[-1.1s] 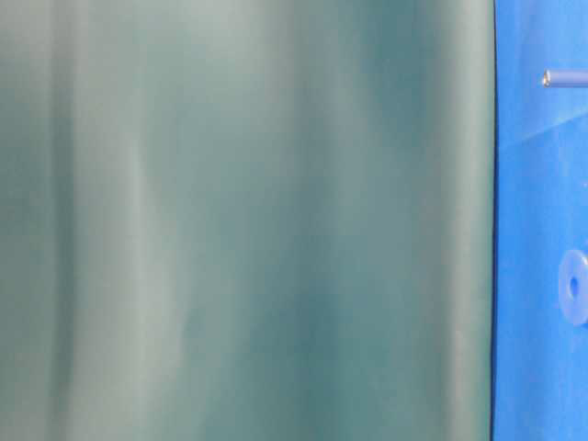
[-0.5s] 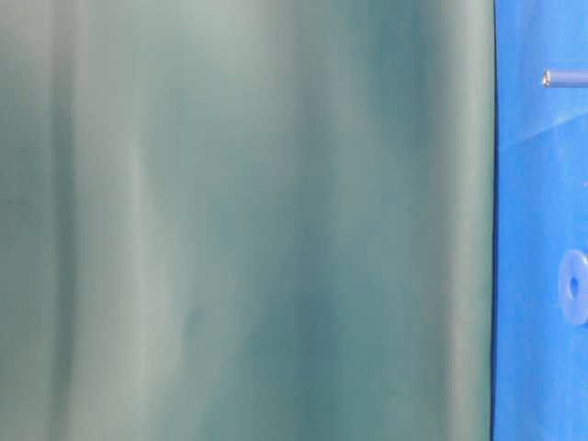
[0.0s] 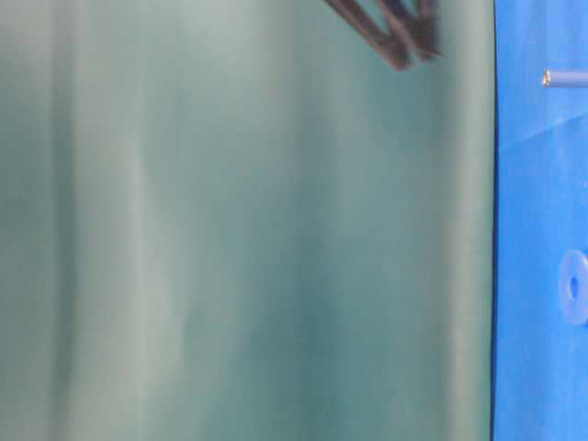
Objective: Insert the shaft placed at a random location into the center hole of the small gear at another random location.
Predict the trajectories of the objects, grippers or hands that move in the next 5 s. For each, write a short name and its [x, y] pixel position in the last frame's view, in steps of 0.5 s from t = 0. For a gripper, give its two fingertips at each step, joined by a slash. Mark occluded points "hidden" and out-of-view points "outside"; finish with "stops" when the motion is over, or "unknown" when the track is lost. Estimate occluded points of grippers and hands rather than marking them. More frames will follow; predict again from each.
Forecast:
light blue cylindrical shaft: [582, 79] [582, 79] [582, 79] [577, 78] [550, 74] [499, 68] [502, 137] [503, 243] [522, 289] [534, 290] [510, 292]
black robot gripper: [430, 58]/[402, 67] [521, 87]/[487, 85] [563, 92]/[535, 89] [548, 91]/[537, 91] [519, 88]/[510, 88] [468, 83]/[459, 84] [469, 151]/[461, 151] [468, 257]/[461, 258] [487, 305]/[480, 306] [499, 307]/[492, 308] [476, 308]/[469, 309]

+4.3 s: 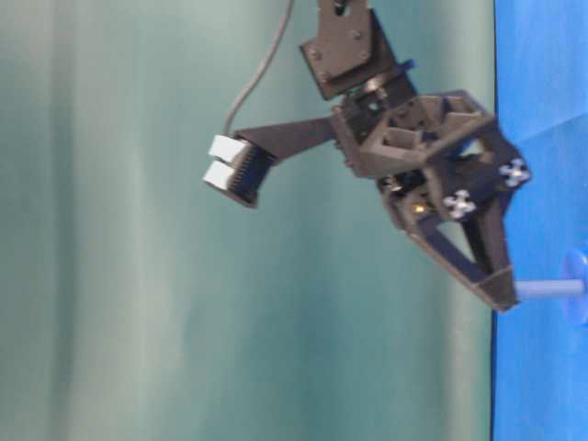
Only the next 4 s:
light blue cylindrical shaft: [543, 289] [519, 291] [494, 292] [471, 294] [533, 290] [558, 289] [584, 285] hidden hidden
black robot gripper: [508, 307]/[501, 308] [485, 308]/[478, 308] [461, 309]/[455, 309] [439, 310]/[433, 310] [500, 307]/[493, 306] [524, 306]/[517, 305] [554, 301]/[547, 301] [568, 299]/[561, 298] [568, 297]/[561, 296]

